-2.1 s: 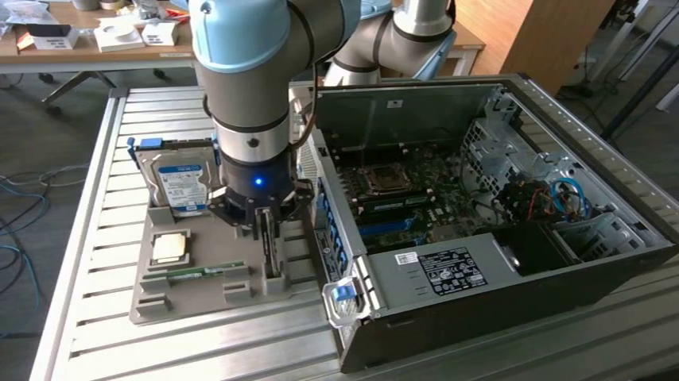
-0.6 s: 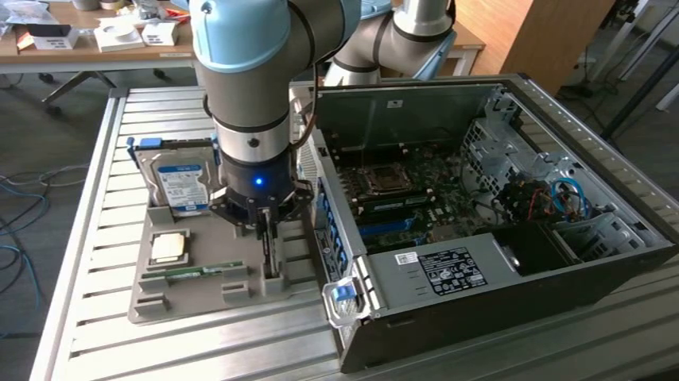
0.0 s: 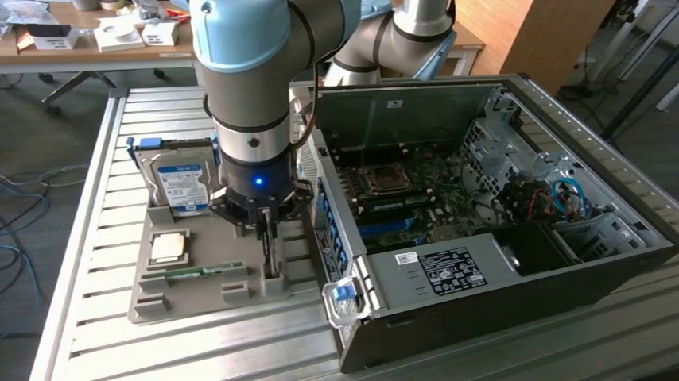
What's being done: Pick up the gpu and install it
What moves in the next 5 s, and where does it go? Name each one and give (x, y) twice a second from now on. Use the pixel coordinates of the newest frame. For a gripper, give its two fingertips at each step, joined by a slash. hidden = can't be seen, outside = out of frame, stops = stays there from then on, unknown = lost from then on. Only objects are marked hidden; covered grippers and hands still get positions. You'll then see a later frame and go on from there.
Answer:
graphics card with black fan: (267, 235) (267, 235) (267, 235) (267, 234) (267, 232) (266, 227) (266, 219) (265, 210) (264, 201) (264, 189) (263, 176)
gripper: (275, 233)/(264, 234) (275, 233)/(264, 234) (275, 233)/(263, 234) (275, 233)/(264, 234) (274, 230)/(263, 231) (274, 224)/(263, 226) (273, 216)/(262, 218) (273, 208)/(261, 209) (272, 197)/(260, 199) (271, 185)/(258, 187) (271, 173)/(257, 175)

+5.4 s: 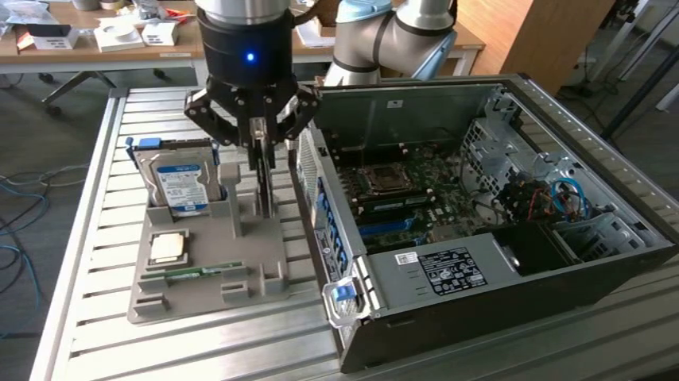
graphics card with black fan: (262, 166) (262, 156) (261, 146) (260, 138) (266, 136) (273, 135) (279, 134) (290, 133) (308, 131) (325, 130) (342, 129)
gripper: (270, 164)/(256, 165) (269, 154)/(255, 155) (269, 144)/(254, 146) (268, 136)/(253, 137) (268, 133)/(253, 134) (269, 133)/(254, 134) (280, 132)/(265, 133) (295, 130)/(280, 132) (310, 129)/(296, 130) (327, 127)/(313, 128) (345, 125)/(332, 126)

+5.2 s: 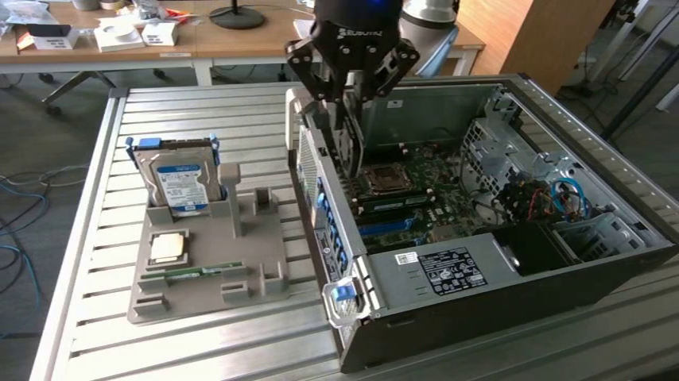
graphics card with black fan: (349, 128) (368, 126) (386, 124) (404, 124) (419, 123) (433, 122) (443, 121) (454, 120) stops
gripper: (352, 124)/(339, 125) (370, 122)/(357, 123) (388, 120)/(375, 122) (405, 119)/(392, 120) (420, 117)/(408, 118) (434, 116)/(422, 117) (445, 115)/(433, 116) (456, 114)/(445, 115) (465, 113)/(453, 114) stops

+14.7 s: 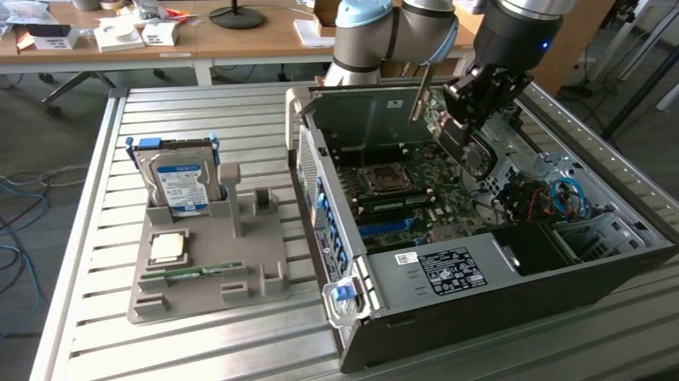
graphics card with black fan: (457, 134) (456, 134) (454, 133) (452, 133) (450, 133) (447, 133) (445, 134) (443, 135) stops

